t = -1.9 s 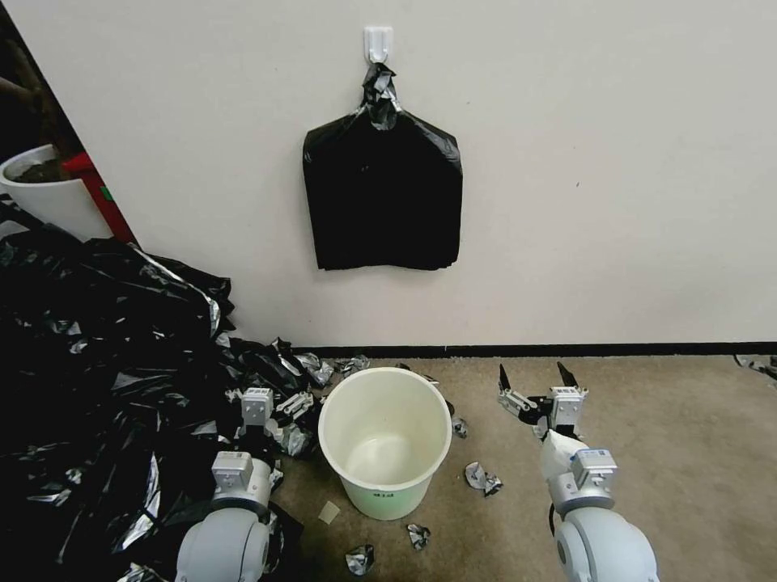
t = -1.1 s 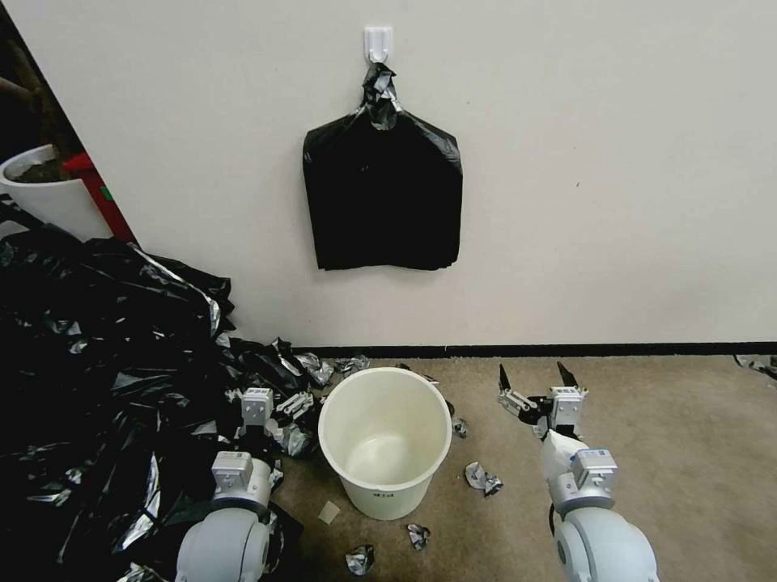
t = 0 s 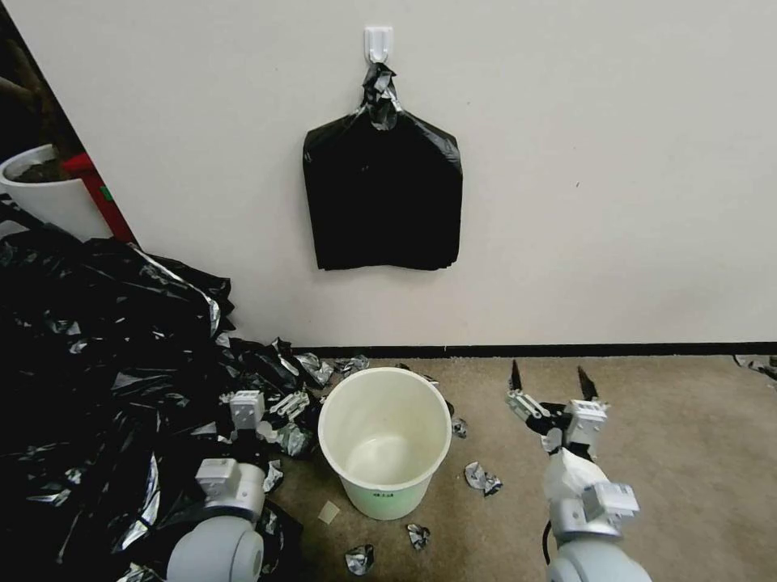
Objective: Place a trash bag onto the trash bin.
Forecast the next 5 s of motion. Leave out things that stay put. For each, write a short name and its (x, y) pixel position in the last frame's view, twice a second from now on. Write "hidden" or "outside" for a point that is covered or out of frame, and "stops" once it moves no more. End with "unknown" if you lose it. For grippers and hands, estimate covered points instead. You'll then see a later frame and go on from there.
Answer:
robot's left gripper: (273, 378) (248, 363) (261, 387) (243, 381) (231, 394) (213, 394) (211, 395) (205, 395) (205, 398) stops
robot's right gripper: (547, 375) (541, 370) (513, 364) (456, 287) (377, 172) (374, 128) (375, 129) (374, 117) (366, 111) (371, 106) (377, 103)

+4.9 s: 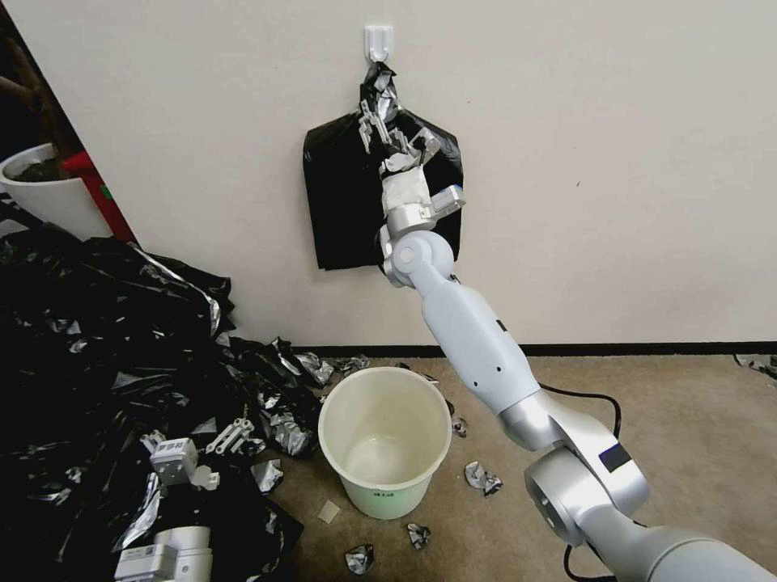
black trash bag: (384, 185) (382, 185) (381, 183) (374, 187) (368, 200) (374, 204) (382, 201) stops
robot's left gripper: (206, 403) (207, 404) (206, 405) (199, 406) (194, 397) (195, 394) (196, 394) (201, 393) (201, 393) (200, 396) (198, 379)
robot's right gripper: (376, 104) (377, 101) (367, 112) (339, 184) (330, 288) (345, 318) (370, 273) (433, 291) (438, 239) (418, 213) (418, 205)

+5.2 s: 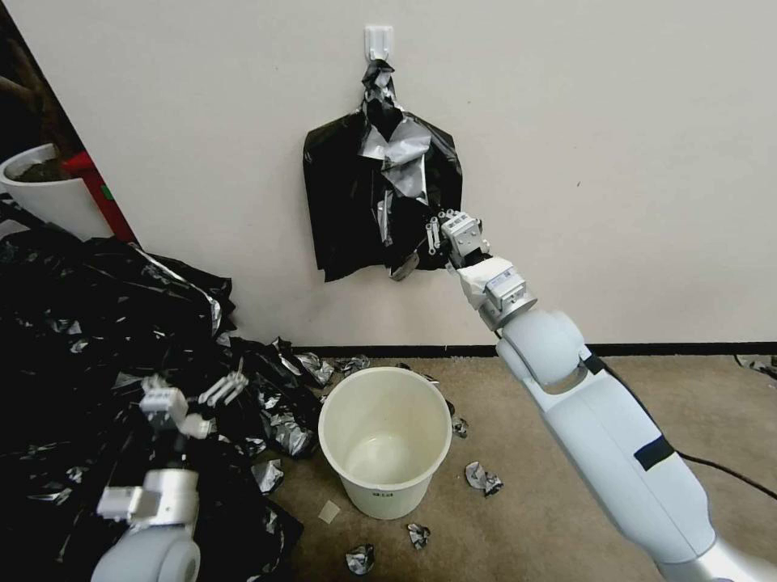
black trash bag: (384, 196) (382, 198) (382, 195) (382, 195) (382, 194) (382, 192) (378, 197) (374, 201) stops
robot's left gripper: (206, 349) (263, 233) (338, 213) (366, 199) (357, 199) (347, 191) (322, 212) (293, 254) (300, 249) (308, 248) (306, 243)
robot's right gripper: (426, 203) (417, 202) (413, 198) (409, 198) (404, 204) (417, 208) (447, 244) (470, 284) (434, 274) (391, 205) (404, 221)

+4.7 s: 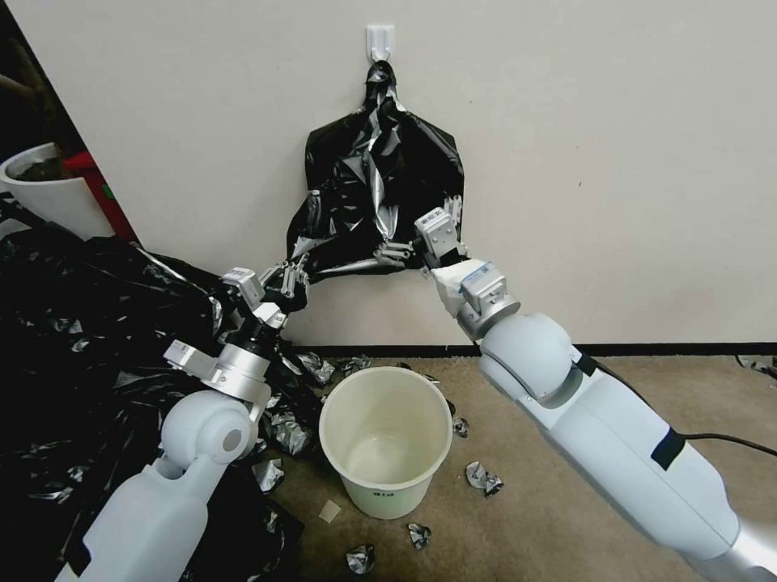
black trash bag: (371, 200) (367, 201) (362, 203) (363, 206) (373, 212) (385, 270) (392, 330) (388, 357) (394, 390) (388, 411) (385, 422)
robot's left gripper: (307, 247) (305, 241) (303, 241) (301, 241) (299, 249) (318, 292) (328, 316) (327, 311) (346, 363) (340, 404) (327, 419)
robot's right gripper: (402, 211) (388, 225) (387, 218) (391, 221) (430, 248) (459, 304) (457, 340) (448, 344) (438, 381) (432, 422) (439, 459)

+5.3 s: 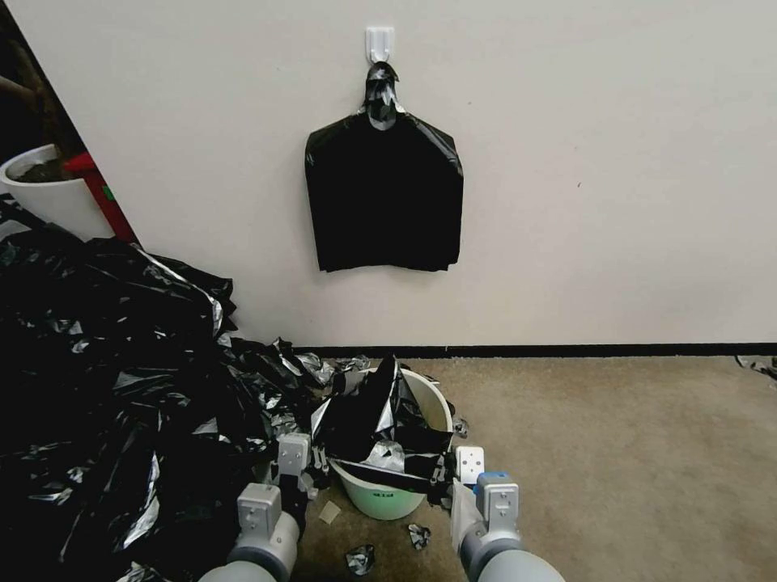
black trash bag: (380, 433) (376, 437) (375, 443) (370, 436) (371, 453) (377, 462) (377, 466) stops
robot's left gripper: (320, 437) (313, 457) (308, 465) (296, 455) (305, 477) (311, 478) (313, 474) (308, 483) (300, 497) (310, 420) (278, 395)
robot's right gripper: (440, 462) (437, 477) (442, 475) (441, 476) (452, 484) (453, 476) (447, 474) (451, 507) (469, 509) (448, 375) (408, 370)

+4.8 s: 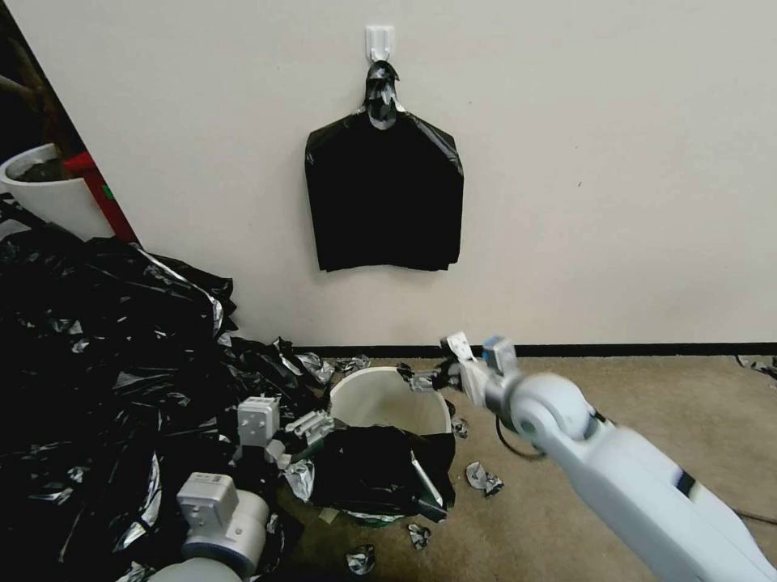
black trash bag: (373, 470) (371, 468) (363, 475) (367, 440) (382, 417) (387, 403) (390, 394) (392, 393) stops
white trash bin: (385, 441) (384, 439) (376, 438) (398, 422) (412, 406) (422, 400) stops
robot's left gripper: (290, 393) (269, 398) (265, 400) (264, 404) (258, 404) (250, 407) (241, 403) (269, 384) (316, 368) (366, 384) (380, 395)
robot's right gripper: (420, 361) (400, 382) (403, 382) (450, 394) (473, 384) (456, 338) (405, 375) (406, 371) (420, 366) (425, 358) (421, 359)

